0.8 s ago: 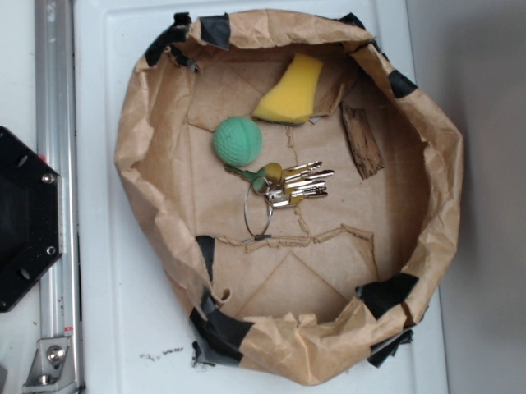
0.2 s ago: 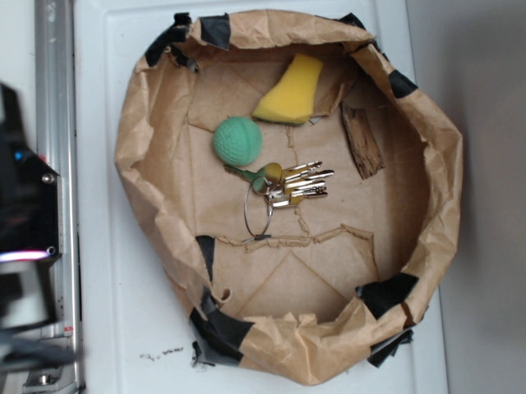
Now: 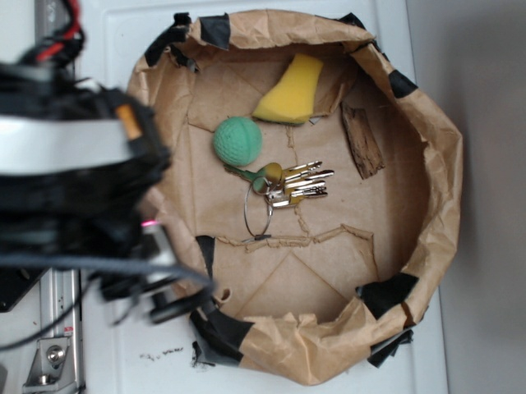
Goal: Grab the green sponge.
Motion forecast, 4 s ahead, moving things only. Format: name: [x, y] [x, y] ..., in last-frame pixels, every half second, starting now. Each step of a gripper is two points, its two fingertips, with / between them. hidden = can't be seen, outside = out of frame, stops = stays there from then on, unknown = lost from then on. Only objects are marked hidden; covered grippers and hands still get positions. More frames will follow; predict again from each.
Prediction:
yellow and green sponge: [292, 93] [292, 93] hidden hidden hidden hidden hidden hidden [312, 163]
black robot gripper: [103, 140]/[123, 213] [226, 100]/[261, 162] [255, 76]/[291, 130] [267, 66]/[302, 117] [268, 68]/[302, 116] [282, 77]/[309, 109] [294, 87]/[314, 106] [291, 104]/[311, 124] [299, 139]/[321, 160]

